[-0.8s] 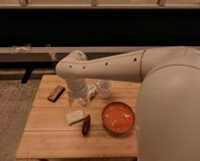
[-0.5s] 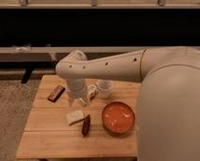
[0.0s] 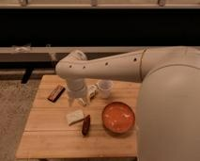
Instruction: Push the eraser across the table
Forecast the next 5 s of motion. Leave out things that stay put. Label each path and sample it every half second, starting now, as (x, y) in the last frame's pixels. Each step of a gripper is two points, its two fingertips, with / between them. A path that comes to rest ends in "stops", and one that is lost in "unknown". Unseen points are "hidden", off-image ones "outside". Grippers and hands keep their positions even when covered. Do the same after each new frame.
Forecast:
robot's right gripper: (69, 106)/(89, 104) (69, 106)/(89, 104) (69, 106)/(89, 104) (69, 106)/(89, 104) (62, 102)/(81, 98) (54, 94)/(72, 90) (55, 85)/(71, 83) (59, 83)/(70, 82) (63, 81)/(64, 81) (64, 81)/(65, 81) (64, 83)/(65, 83)

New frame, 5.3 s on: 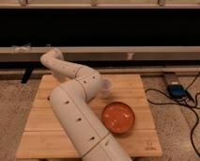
black eraser with orange label: (56, 94) hidden (54, 99) (53, 103) (51, 109) (49, 115) (47, 123) (44, 133) (44, 138) stops
robot's right gripper: (64, 84)/(65, 84) (61, 86)/(62, 86) (59, 90)/(60, 90) (56, 94)/(57, 94) (56, 99)/(57, 98) (55, 104)/(56, 104) (50, 112)/(52, 112) (46, 122)/(47, 121) (44, 126)/(45, 125) (41, 122)/(47, 118) (39, 121)/(48, 116)

